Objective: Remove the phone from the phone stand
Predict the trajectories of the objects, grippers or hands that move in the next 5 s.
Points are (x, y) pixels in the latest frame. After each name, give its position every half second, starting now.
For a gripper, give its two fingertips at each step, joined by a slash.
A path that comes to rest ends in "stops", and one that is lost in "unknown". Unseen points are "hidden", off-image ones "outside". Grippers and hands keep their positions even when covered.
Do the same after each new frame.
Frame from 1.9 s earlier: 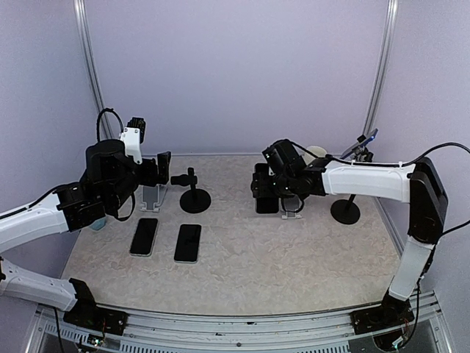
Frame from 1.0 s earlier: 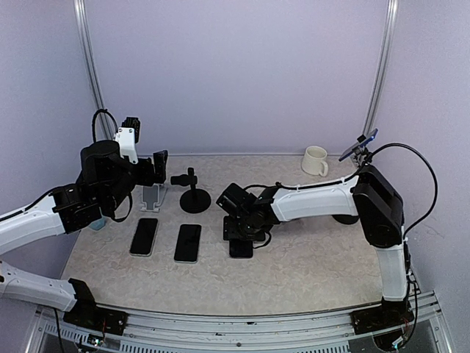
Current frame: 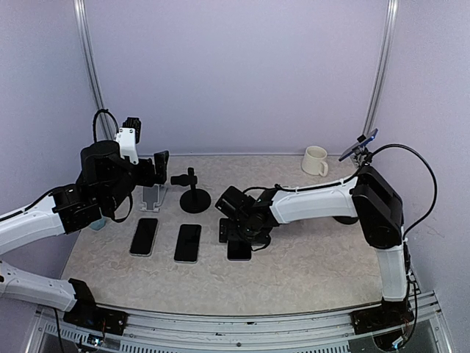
white and grey folding phone stand: hidden (290, 202) (290, 202) (290, 202) (290, 200) (281, 193) (251, 189) (243, 191) (241, 193) stops
robot's left gripper: (134, 151)/(167, 154) (139, 154)/(172, 158) (141, 154)/(173, 159) (142, 154)/(174, 160) (142, 154)/(174, 160) (141, 154)/(174, 159) (141, 154)/(173, 159) (141, 155)/(173, 160) (141, 155)/(173, 160) (142, 155)/(174, 160) (148, 159)/(179, 165)
robot's right gripper: (225, 235)/(255, 237) (265, 192)/(293, 195) (281, 189)/(308, 190) (279, 201)/(305, 200) (282, 198)/(299, 198) (271, 185)/(289, 186) (244, 186)/(263, 187) (235, 186)/(253, 188) (228, 189)/(253, 192) (226, 180)/(254, 181) (263, 171)/(292, 173)

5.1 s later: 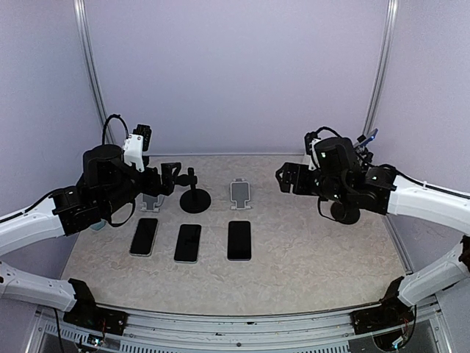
black phone with blue edge: (359, 145) (359, 145) (359, 145) (359, 145) (358, 145) (358, 147) (346, 146) (333, 148) (317, 158) (305, 166) (298, 171)
tall black phone stand with round base: (352, 182) (352, 182) (352, 182) (352, 182) (352, 183) (354, 183) (348, 181) (333, 184) (312, 194) (296, 202) (287, 208)
robot's left gripper: (149, 159)/(180, 165) (152, 158)/(182, 163) (151, 159)/(181, 162) (149, 157)/(180, 160) (147, 156)/(177, 158) (145, 156)/(175, 158) (156, 158)/(186, 162) (181, 154)/(212, 163) (239, 169)/(267, 185) (273, 177)/(300, 194) (281, 184)/(306, 201)
robot's right gripper: (277, 173)/(305, 177) (332, 166)/(359, 180) (347, 149)/(370, 162) (347, 150)/(366, 162) (351, 149)/(367, 159) (356, 150)/(365, 156) (347, 151)/(353, 154) (332, 151)/(338, 153) (319, 165)/(324, 166) (305, 172)/(308, 173) (299, 181)/(302, 181)

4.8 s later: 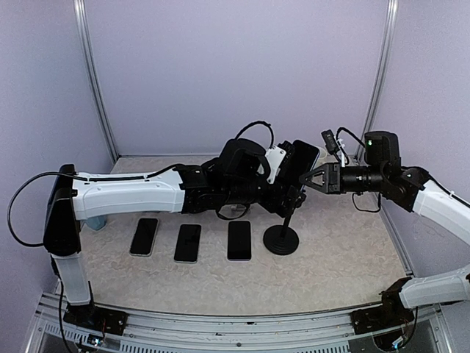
black phone with blue edge: (298, 170) (298, 174) (296, 177) (295, 177) (295, 179) (296, 184) (301, 181) (301, 166) (287, 170) (276, 162) (272, 163)
tall black phone stand with round base: (287, 207) (285, 210) (284, 211) (284, 212) (284, 212) (285, 213) (286, 213) (287, 210) (290, 195) (291, 179) (291, 174)
robot's left gripper: (278, 182)/(304, 199) (284, 189)/(303, 202) (282, 189)/(302, 202) (282, 189)/(301, 202) (282, 190)/(301, 202) (280, 196)/(298, 209) (296, 200)/(310, 214) (297, 178)/(311, 194) (283, 188)/(298, 205) (271, 181)/(288, 196) (266, 181)/(283, 196)
robot's right gripper: (300, 179)/(303, 179) (300, 182)/(305, 182) (303, 181)/(308, 181) (307, 184)/(308, 184) (309, 185)/(310, 185) (310, 185)/(312, 185) (311, 185)/(312, 185) (310, 180)/(311, 180) (302, 164)/(304, 164) (300, 150)/(303, 150) (301, 144)/(304, 145)

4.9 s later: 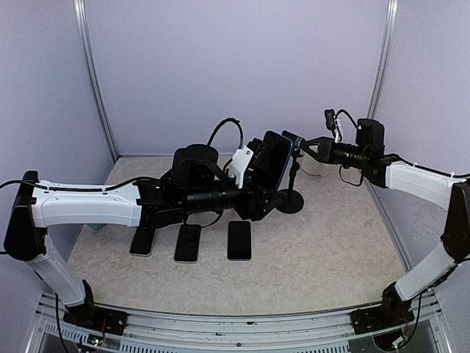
black phone with blue edge: (272, 163) (268, 163) (260, 163) (258, 167) (263, 176) (262, 177) (271, 186) (292, 218) (296, 231) stops
robot's left gripper: (268, 181)/(284, 196) (263, 180)/(281, 194) (253, 178)/(273, 188) (255, 184)/(276, 193) (258, 190)/(280, 200) (254, 190)/(276, 199) (251, 201)/(277, 219) (237, 200)/(262, 219) (233, 196)/(258, 213) (226, 201)/(250, 217) (217, 198)/(240, 211)
robot's right gripper: (302, 145)/(305, 146) (299, 140)/(309, 141) (311, 135)/(320, 135) (290, 171)/(295, 170) (270, 187)/(273, 186) (268, 185)/(269, 185) (278, 192)/(279, 192) (301, 222)/(302, 222) (304, 233)/(305, 233) stops

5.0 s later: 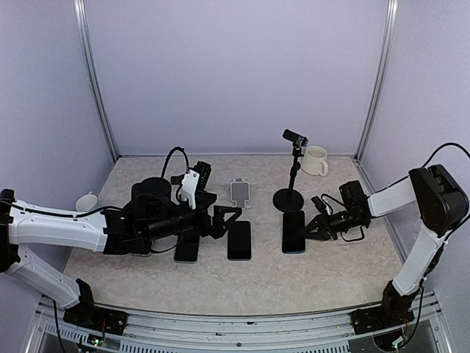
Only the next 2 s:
robot's left gripper: (216, 197)/(240, 211) (212, 197)/(236, 209) (207, 194)/(231, 206) (200, 193)/(224, 202) (159, 180)/(183, 175)
robot's right gripper: (302, 233)/(303, 234) (302, 235)/(303, 236) (302, 238)/(304, 239) (301, 230)/(311, 236) (310, 199)/(325, 202)

